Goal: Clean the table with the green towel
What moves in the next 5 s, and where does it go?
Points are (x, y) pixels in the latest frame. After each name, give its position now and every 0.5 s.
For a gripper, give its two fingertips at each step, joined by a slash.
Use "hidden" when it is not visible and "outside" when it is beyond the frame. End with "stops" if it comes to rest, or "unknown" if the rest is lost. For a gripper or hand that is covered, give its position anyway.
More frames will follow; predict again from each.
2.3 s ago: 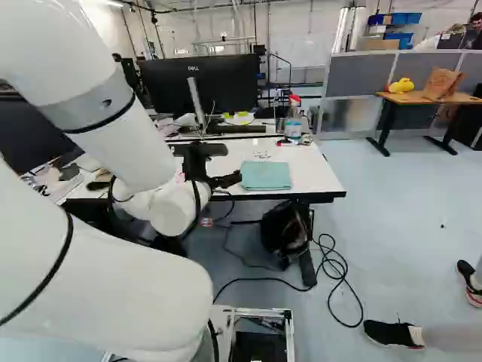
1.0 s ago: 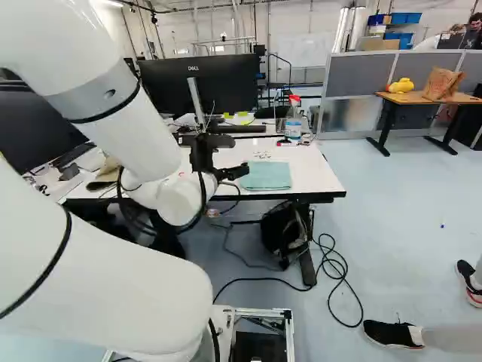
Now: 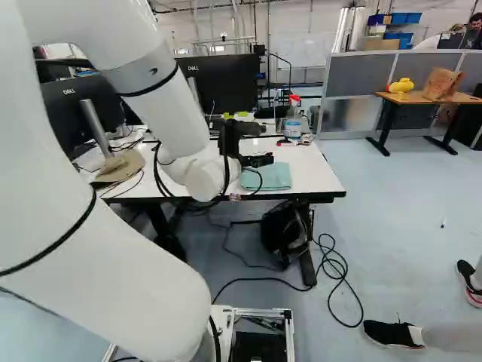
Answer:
green towel: (266, 175) (266, 175) (266, 175) (266, 175) (264, 176) (265, 176) (266, 176) (266, 175) (268, 170) (267, 164) (262, 159)
robot's right gripper: (239, 153)/(272, 156) (250, 149)/(281, 153) (251, 156)/(282, 161) (255, 165)/(285, 170) (258, 173)/(287, 179) (261, 174)/(288, 180) (271, 177)/(278, 178) (272, 174)/(277, 175) (273, 166)/(278, 167) (272, 158)/(277, 159) (267, 153)/(272, 154)

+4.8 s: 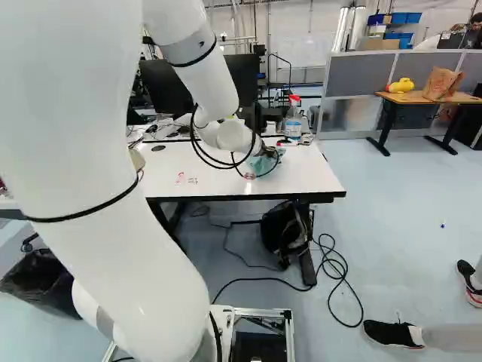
green towel: (264, 160) (257, 157) (252, 152) (252, 149) (252, 150) (252, 152) (252, 155) (252, 156) (253, 155) (257, 153) (261, 151)
robot's right gripper: (270, 155)/(274, 156) (263, 150)/(268, 151) (258, 146)/(262, 146) (258, 144)/(262, 144) (258, 145)/(262, 145) (257, 150)/(261, 150) (256, 155)/(261, 155) (256, 160)/(260, 161) (258, 161)/(262, 161) (266, 157)/(270, 157) (269, 153)/(273, 153)

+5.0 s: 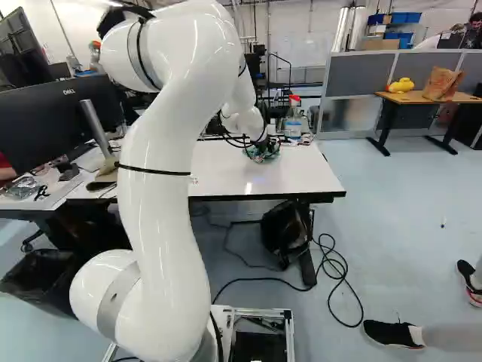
green towel: (261, 151) (258, 153) (254, 155) (251, 157) (258, 154) (259, 151) (254, 150) (248, 149) (244, 151) (245, 155) (251, 157)
robot's right gripper: (269, 153)/(273, 153) (262, 151)/(266, 151) (256, 155)/(260, 155) (257, 158)/(261, 159) (267, 157)/(271, 157) (268, 152)/(271, 153) (262, 149)/(266, 149) (253, 149)/(257, 149) (247, 152)/(251, 152) (251, 156)/(255, 156) (260, 158)/(264, 159)

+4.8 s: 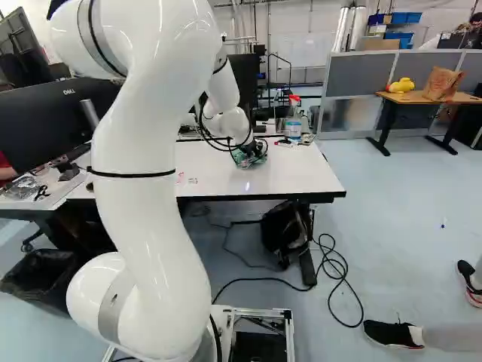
green towel: (249, 157) (254, 158) (254, 160) (254, 163) (253, 166) (250, 166) (244, 161) (233, 157) (222, 157) (210, 160) (198, 163)
robot's right gripper: (256, 157)/(260, 158) (261, 158)/(265, 159) (260, 157)/(264, 157) (258, 162)/(262, 162) (256, 167)/(261, 167) (255, 163)/(260, 164) (246, 153)/(251, 153) (235, 149)/(239, 149) (223, 150)/(228, 150) (212, 152)/(216, 152) (199, 155)/(204, 154)

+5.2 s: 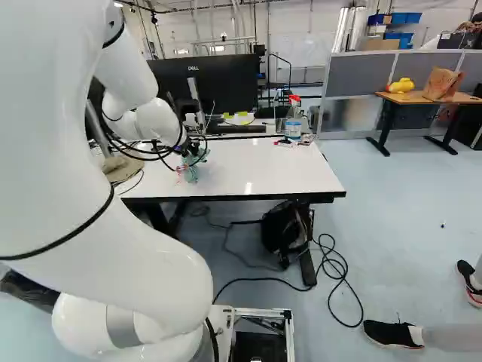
green towel: (193, 164) (185, 168) (185, 170) (185, 178) (185, 179) (186, 181) (188, 179) (190, 177) (192, 175) (185, 174) (175, 178)
robot's right gripper: (194, 156)/(199, 155) (185, 161)/(190, 160) (184, 163)/(189, 162) (186, 170)/(191, 169) (188, 176)/(193, 175) (188, 179)/(193, 178) (191, 181)/(196, 181) (200, 178)/(205, 178) (197, 173)/(202, 172) (188, 172)/(193, 171) (177, 175)/(182, 174)

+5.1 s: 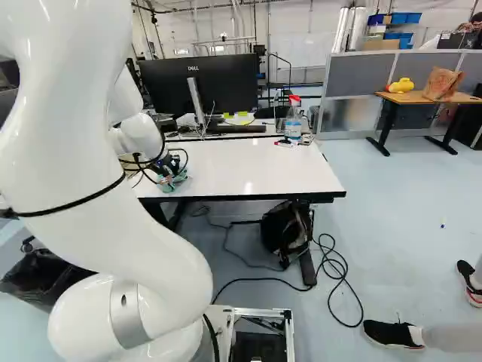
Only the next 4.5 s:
green towel: (172, 179) (169, 185) (177, 181) (185, 177) (178, 177) (171, 177) (166, 183) (169, 186) (174, 182) (178, 177)
robot's right gripper: (175, 176)/(180, 175) (173, 182)/(178, 181) (183, 181)/(188, 180) (188, 175)/(193, 174) (185, 171)/(190, 170) (174, 174)/(179, 173) (168, 180)/(173, 179) (174, 184)/(179, 182) (182, 178)/(186, 177) (182, 173)/(187, 172)

